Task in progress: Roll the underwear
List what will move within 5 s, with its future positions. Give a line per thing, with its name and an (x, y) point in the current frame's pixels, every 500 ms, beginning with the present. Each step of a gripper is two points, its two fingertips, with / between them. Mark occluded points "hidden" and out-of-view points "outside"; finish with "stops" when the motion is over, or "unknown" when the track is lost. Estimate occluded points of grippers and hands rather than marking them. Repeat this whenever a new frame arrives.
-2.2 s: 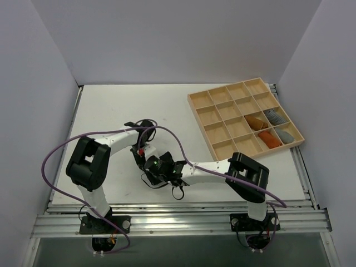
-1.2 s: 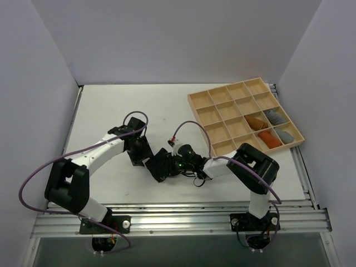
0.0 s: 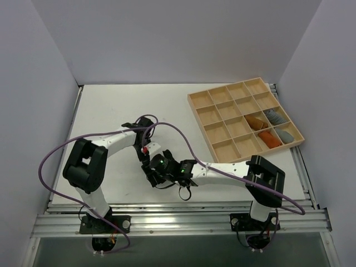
robot's left gripper: (153, 167)/(156, 166) (151, 170)/(155, 169) (147, 171)/(154, 168) (138, 161)/(149, 156) (142, 165)/(153, 159) (145, 170)/(156, 165) (150, 168)/(152, 167) (150, 170)/(153, 169) (148, 169)/(155, 167) (140, 160)/(150, 156) (142, 167)/(153, 163)
robot's right gripper: (150, 178)/(159, 171) (152, 182)/(159, 175) (156, 178)/(157, 177) (153, 176)/(154, 175) (155, 175)/(156, 175) (156, 174)/(156, 174) (156, 173)/(162, 171) (149, 182)/(157, 174) (156, 177)/(157, 176) (155, 174)/(156, 174) (153, 175)/(154, 174)

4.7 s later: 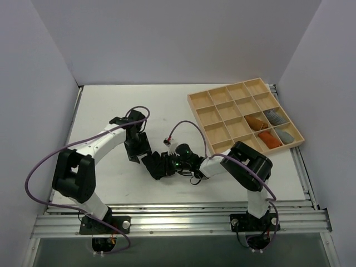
robot's left gripper: (140, 162)/(151, 158) (147, 168)/(153, 165) (150, 166)/(151, 166) (151, 167)/(152, 166) (149, 167)/(154, 166) (141, 159)/(151, 155) (141, 161)/(152, 156) (148, 161)/(154, 158) (152, 161)/(157, 158) stops
robot's right gripper: (154, 174)/(155, 174) (153, 175)/(154, 175) (155, 176)/(161, 174) (148, 174)/(155, 169) (154, 172)/(155, 171) (156, 170)/(157, 169) (155, 169)/(156, 169) (155, 169)/(156, 169) (159, 169)/(165, 168) (157, 166)/(164, 165) (158, 166)/(160, 166)

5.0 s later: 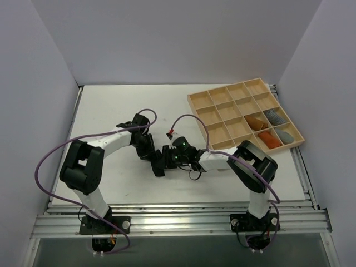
black underwear: (158, 163) (162, 165) (170, 166) (180, 157) (215, 126) (214, 131) stops
robot's left gripper: (153, 160)/(158, 158) (151, 161)/(160, 157) (138, 148)/(147, 143) (139, 153)/(148, 147) (144, 151)/(152, 145) (146, 150)/(154, 145) (145, 143)/(153, 137) (144, 144)/(153, 138) (144, 142)/(153, 137) (145, 140)/(154, 134) (147, 137)/(155, 131)
robot's right gripper: (158, 166)/(160, 166) (162, 168)/(164, 167) (171, 169)/(173, 169) (180, 160)/(183, 159) (214, 128)/(216, 128) (213, 135)/(215, 136) (214, 135)/(216, 136) (214, 135)/(216, 136) (214, 134)/(217, 136) (217, 135)/(222, 137) (223, 137)/(229, 140)

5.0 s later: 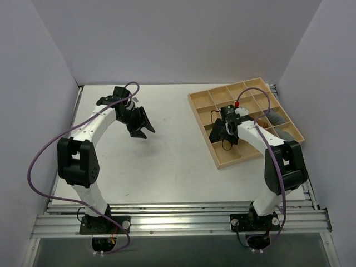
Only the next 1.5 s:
robot's left gripper: (147, 137)/(155, 131) (149, 123)/(162, 114) (146, 117)/(159, 110) (145, 117)/(159, 111)
robot's right gripper: (223, 137)/(229, 140) (217, 113)/(227, 116) (203, 109)/(222, 114) (209, 112)/(227, 117)

